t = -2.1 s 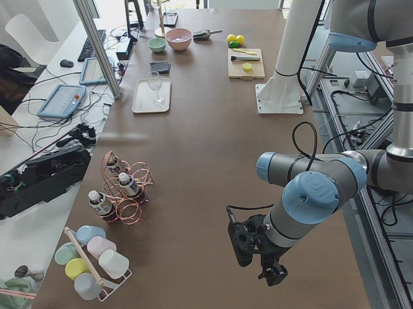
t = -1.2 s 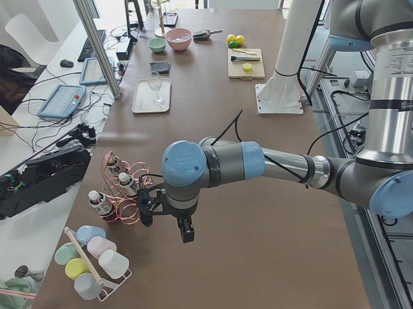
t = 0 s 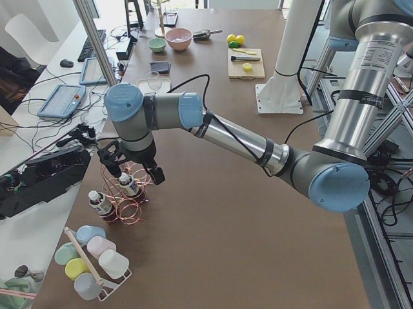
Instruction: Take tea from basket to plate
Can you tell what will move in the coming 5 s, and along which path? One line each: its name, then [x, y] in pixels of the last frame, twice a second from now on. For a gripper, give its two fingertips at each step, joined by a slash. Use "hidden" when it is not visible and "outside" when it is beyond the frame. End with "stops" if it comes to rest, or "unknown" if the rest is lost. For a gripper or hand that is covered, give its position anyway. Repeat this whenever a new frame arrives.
copper wire basket: [127, 190] [127, 190] [127, 190] [127, 190] [127, 190] [127, 190] [127, 190] [127, 190] [127, 189] [128, 185] [138, 171]
tea bottle with white cap: [117, 167] [117, 167] [117, 167] [117, 167] [117, 167] [117, 167] [117, 167] [117, 167] [117, 166] [118, 162] [126, 149]
tea bottle with white cap: [103, 207] [103, 207] [103, 207] [103, 207] [103, 207] [103, 207] [103, 207] [103, 207] [104, 205] [106, 201] [118, 186]
tea bottle with white cap: [132, 187] [132, 187] [132, 187] [132, 187] [132, 187] [132, 187] [132, 187] [132, 187] [132, 186] [133, 181] [144, 165]
robot's left gripper: [157, 183]/[142, 164] [137, 185]/[115, 174] [128, 186]/[102, 181] [124, 182]/[102, 177] [117, 173]/[99, 170] [109, 167]/[91, 165] [109, 168]/[92, 166] [113, 168]/[96, 167] [111, 167]/[101, 166] [108, 163]/[102, 162] [122, 140]/[116, 139]

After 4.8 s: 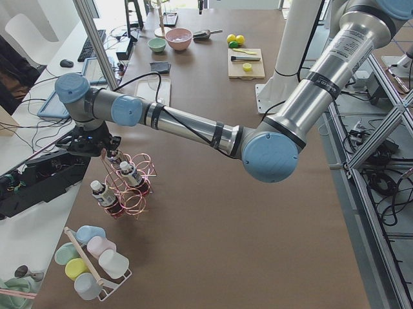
copper wire basket: [129, 183] [150, 154] [167, 130] [183, 106] [196, 96] [208, 90] [211, 90] [214, 90] stops
tea bottle with white cap: [118, 160] [137, 133] [154, 111] [171, 89] [184, 81] [196, 76] [199, 76] [202, 76] stops
tea bottle with white cap: [107, 199] [133, 168] [152, 143] [171, 118] [185, 107] [199, 99] [203, 97] [206, 96] [208, 96] stops
tea bottle with white cap: [134, 178] [157, 148] [174, 124] [189, 101] [202, 91] [213, 85] [216, 84] [219, 83] stops
robot's left gripper: [114, 151]/[108, 150] [135, 121]/[129, 120] [164, 90]/[159, 89] [181, 70]/[176, 70] [193, 63]/[189, 64] [205, 59]/[201, 59] [210, 55]/[206, 55] [214, 57]/[210, 57] stops
robot's right gripper: [201, 15]/[200, 9] [201, 15]/[199, 9] [199, 14]/[194, 9] [199, 11]/[192, 8] [202, 10]/[193, 8] [204, 19]/[194, 18] [208, 36]/[196, 35] [213, 50]/[202, 47] [214, 52]/[202, 49] [215, 53]/[203, 50] [213, 55]/[201, 53]

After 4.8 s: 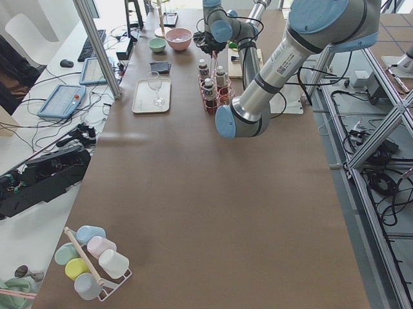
robot's right gripper: [214, 54]/[202, 51] [212, 57]/[201, 54] [212, 60]/[200, 56] [211, 63]/[200, 59] [209, 64]/[199, 60] [206, 65]/[199, 61] [204, 64]/[197, 60] [203, 64]/[196, 61] [202, 66]/[196, 62] stops

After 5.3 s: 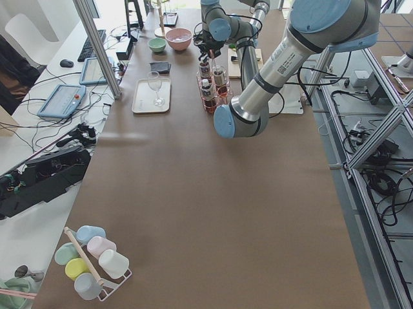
copper wire basket: [215, 89] [217, 86] [213, 85] [209, 85] [204, 85] [193, 104] [181, 123] [169, 143] [150, 171] [140, 182] [141, 177]
tea bottle with white cap: [205, 71] [208, 68] [206, 61] [203, 54] [201, 46] hidden hidden hidden hidden [156, 69] [157, 72]
tea bottle with white cap: [208, 97] [208, 95] [205, 95] [203, 95] [200, 95] [185, 114] [169, 134] [154, 154] [131, 184] [121, 197] [124, 193]
tea bottle with white cap: [221, 82] [222, 81] [218, 80] [215, 80] [211, 80] [200, 99] [189, 118] [177, 138] [158, 167] [148, 179] [148, 175]
robot's left gripper: [213, 57]/[209, 58] [211, 56]/[207, 57] [210, 56]/[206, 56] [210, 56]/[206, 57] [207, 57]/[203, 58] [200, 61]/[196, 62] [186, 78]/[181, 78] [163, 109]/[158, 109] [140, 143]/[135, 142] [127, 159]/[122, 158] [125, 166]/[114, 165]
robot's right gripper: [203, 63]/[199, 61] [205, 56]/[201, 54] [205, 52]/[201, 51] [203, 41]/[199, 39] [192, 28]/[188, 26] [181, 24]/[177, 22] [167, 28]/[164, 26] [150, 41]/[147, 38] [147, 49]/[145, 47] [153, 56]/[151, 54] [154, 59]/[152, 56]

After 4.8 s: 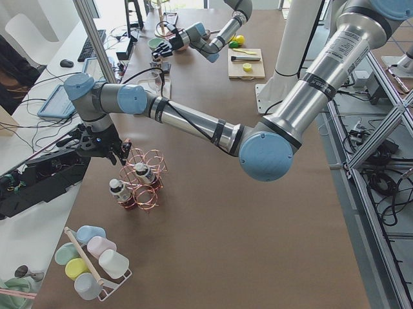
robot's left gripper: [124, 164]/[118, 164] [127, 166]/[109, 164] [135, 170]/[114, 164] [163, 169]/[145, 156] [176, 170]/[165, 153] [183, 188]/[186, 167] [184, 197]/[190, 176] [181, 208]/[188, 187] [180, 214]/[187, 192] stops
robot's right gripper: [154, 58]/[152, 56] [154, 60]/[152, 57] [157, 61]/[153, 56] [165, 62]/[159, 55] [178, 62]/[171, 55] [189, 50]/[183, 44] [195, 35]/[192, 31] [203, 27]/[204, 21] [209, 14]/[209, 8] [213, 11]/[214, 4] [212, 12]/[213, 6]

